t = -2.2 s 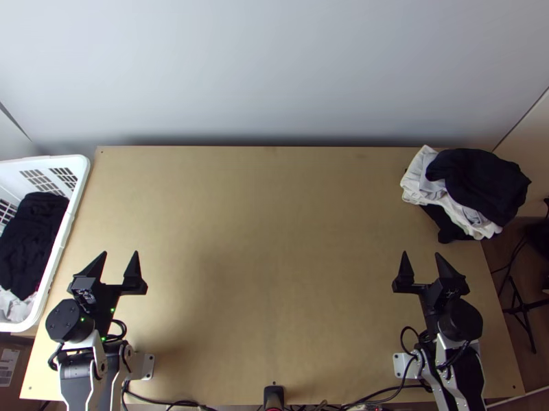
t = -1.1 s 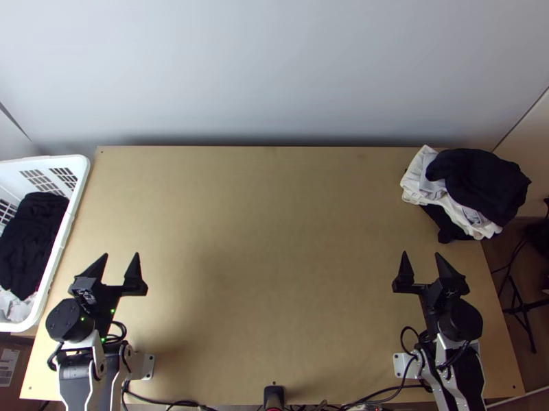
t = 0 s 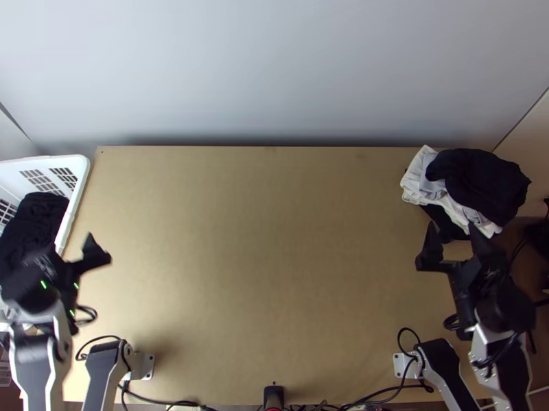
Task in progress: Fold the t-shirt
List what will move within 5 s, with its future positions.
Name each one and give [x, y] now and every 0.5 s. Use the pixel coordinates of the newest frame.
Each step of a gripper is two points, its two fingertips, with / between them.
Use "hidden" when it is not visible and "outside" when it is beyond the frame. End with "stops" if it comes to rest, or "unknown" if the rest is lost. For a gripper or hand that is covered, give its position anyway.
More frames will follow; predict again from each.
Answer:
black printed t-shirt: [24, 253] [24, 253] [24, 253] [24, 253] [24, 253] [24, 253] [23, 227] [43, 172] [109, 164] [184, 212] [196, 234]
robot's left gripper: [55, 244]/[92, 233] outside/[18, 209] [5, 260]/[29, 238] [26, 269]/[49, 252] [39, 261]/[55, 249] [35, 247]/[35, 247] outside outside [90, 64]/[90, 64] [248, 176]/[248, 176] [307, 251]/[307, 251]
robot's right gripper: [427, 220]/[469, 222] [432, 202]/[472, 210] [436, 204]/[475, 214] [421, 219]/[459, 223] [420, 224]/[458, 228] [419, 227]/[456, 231] [425, 222]/[463, 226] [430, 225]/[469, 228] [435, 228]/[474, 232] [436, 229]/[474, 234] [431, 234]/[468, 239]

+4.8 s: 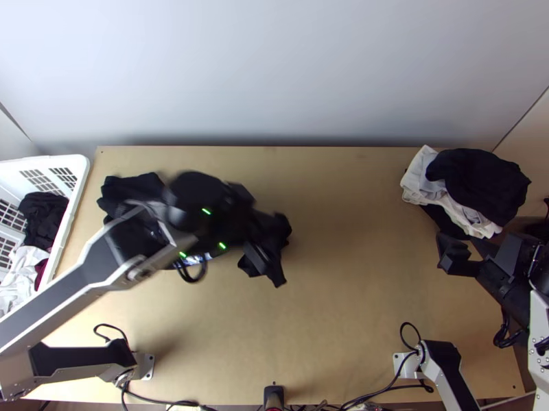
black printed t-shirt: [184, 224] [214, 248] [238, 268] [238, 268] [238, 268] [238, 268] [238, 268] [252, 271] [267, 274] [280, 274] [280, 273]
robot's left gripper: [287, 226]/[287, 226] [334, 288]/[334, 288] [304, 235]/[325, 266] [214, 192]/[242, 207] [160, 185]/[187, 188] [136, 193]/[160, 191] [151, 203]/[152, 203] [217, 188]/[217, 188] [309, 241]/[309, 241] [354, 250]/[354, 250] [352, 240]/[352, 240]
robot's right gripper: [433, 232]/[470, 238] [428, 235]/[464, 240] [424, 234]/[459, 239] [421, 234]/[455, 239] [418, 235]/[453, 240] [417, 237]/[451, 240] [416, 235]/[450, 238] [417, 229]/[451, 232] [419, 223]/[453, 227] [389, 238]/[417, 236] [360, 267]/[384, 258]

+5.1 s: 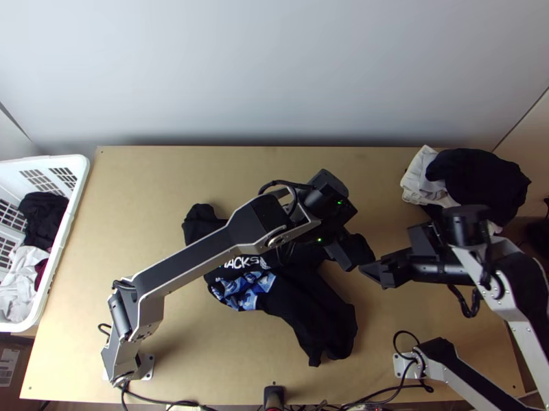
black printed t-shirt: [280, 273] [280, 273] [280, 269] [280, 263] [280, 264] [281, 264] [282, 263] [283, 262] [288, 239] [292, 208] [286, 179]
robot's left gripper: [352, 239]/[352, 239] [351, 242]/[351, 242] [334, 218]/[339, 225] [306, 214]/[320, 230] [318, 276]/[326, 299] [314, 258]/[323, 279] [311, 249]/[320, 269] [323, 251]/[323, 251] [331, 223]/[331, 223] [282, 166]/[282, 166] [171, 102]/[171, 102]
robot's right gripper: [356, 269]/[380, 259] [354, 253]/[367, 246] [363, 229]/[363, 229] [357, 193]/[357, 193] [353, 181]/[353, 181] [352, 176]/[352, 176] [347, 173]/[348, 173] [349, 171]/[350, 171] [364, 152]/[364, 151] [401, 118]/[401, 118] [463, 96]/[464, 96]

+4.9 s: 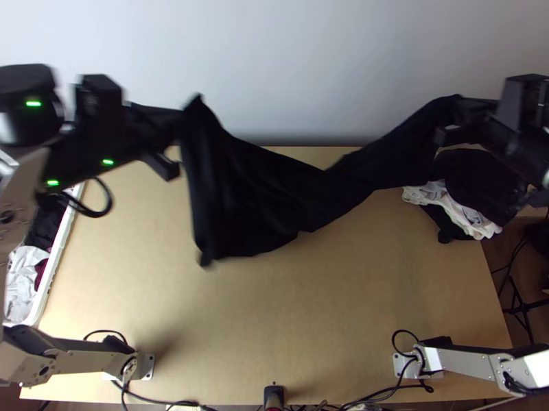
black printed t-shirt: [287, 185] [279, 157] [251, 162] [272, 201] [285, 241] [278, 245] [272, 243] [272, 238] [274, 234] stops
robot's left gripper: [195, 114]/[195, 114] [80, 76]/[80, 76] outside outside [6, 177]/[6, 177] [110, 187]/[110, 187] [140, 165]/[140, 165] [162, 150]/[162, 150] [178, 147]/[178, 147] [185, 141]/[185, 141] [181, 146]/[181, 146]
robot's right gripper: [451, 99]/[451, 99] [518, 95]/[518, 95] outside outside outside [493, 118]/[494, 118] [404, 113]/[404, 113] [374, 110]/[374, 110] [368, 116]/[368, 116] [360, 117]/[360, 117] [358, 121]/[358, 121]

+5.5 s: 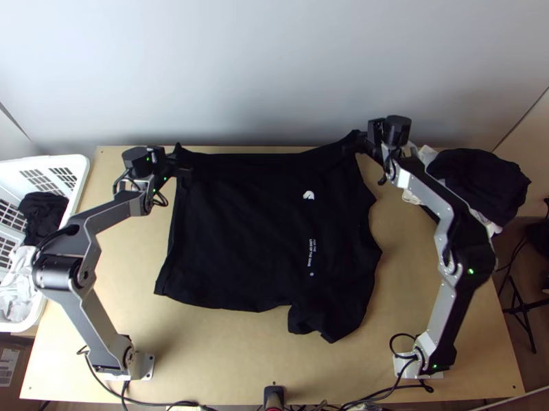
black printed t-shirt: [271, 234] [271, 237] [271, 245] [271, 252] [271, 255] stops
robot's left gripper: [178, 153]/[178, 153] [175, 166]/[175, 166] [172, 189]/[172, 189] [171, 208]/[171, 208] [171, 224]/[171, 224] [171, 231]/[171, 231] [163, 225]/[163, 225] [165, 224]/[165, 224] [165, 228]/[167, 228] [153, 242]/[172, 245] [152, 270]/[170, 276]
robot's right gripper: [357, 132]/[357, 132] [360, 149]/[360, 149] [364, 172]/[364, 172] [367, 200]/[367, 200] [368, 226]/[368, 226] [368, 238]/[368, 238] [368, 245]/[368, 245] [363, 247]/[363, 247] [351, 251]/[362, 246] [349, 242]/[377, 231] [353, 259]/[382, 246]

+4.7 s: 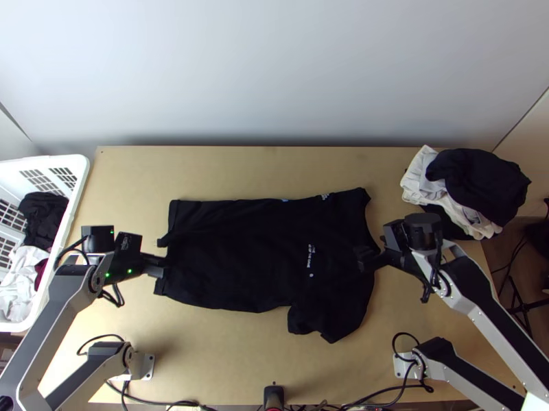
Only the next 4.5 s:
black printed t-shirt: [271, 258] [271, 258] [272, 258] [272, 258] [272, 258] [272, 257] [272, 253] [271, 246] [272, 239] [271, 234]
robot's left gripper: [153, 257]/[172, 261] [149, 279]/[167, 285] [163, 291]/[163, 291] [166, 294]/[166, 294] [165, 291]/[165, 291] [166, 280]/[166, 280] [160, 265]/[160, 265] [150, 253]/[150, 253] [145, 246]/[145, 246] [149, 227]/[149, 227]
robot's right gripper: [352, 249]/[381, 237] [353, 270]/[381, 254] [352, 292]/[377, 271] [347, 328]/[362, 298] [337, 353]/[345, 321] [338, 323]/[340, 318] [350, 289]/[350, 289] [359, 272]/[359, 272] [367, 256]/[367, 256] [367, 222]/[367, 222]

